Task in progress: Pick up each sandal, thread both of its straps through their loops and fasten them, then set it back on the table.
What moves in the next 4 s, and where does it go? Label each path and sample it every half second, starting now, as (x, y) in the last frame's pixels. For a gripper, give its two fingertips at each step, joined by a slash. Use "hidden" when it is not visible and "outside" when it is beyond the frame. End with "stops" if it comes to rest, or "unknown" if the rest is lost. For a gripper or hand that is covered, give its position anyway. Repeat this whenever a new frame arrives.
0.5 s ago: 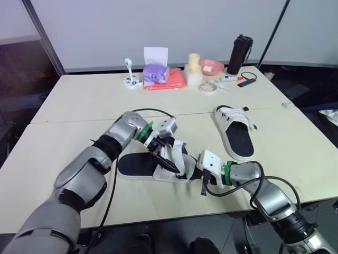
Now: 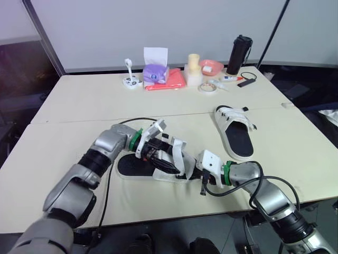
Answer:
left gripper: (180, 172)/(185, 155) (182, 170)/(185, 158) (184, 167)/(184, 161) (186, 166)/(184, 163) (185, 168)/(184, 165) (187, 175)/(185, 172) (181, 178)/(181, 172) (171, 179)/(173, 167) (161, 179)/(165, 161)

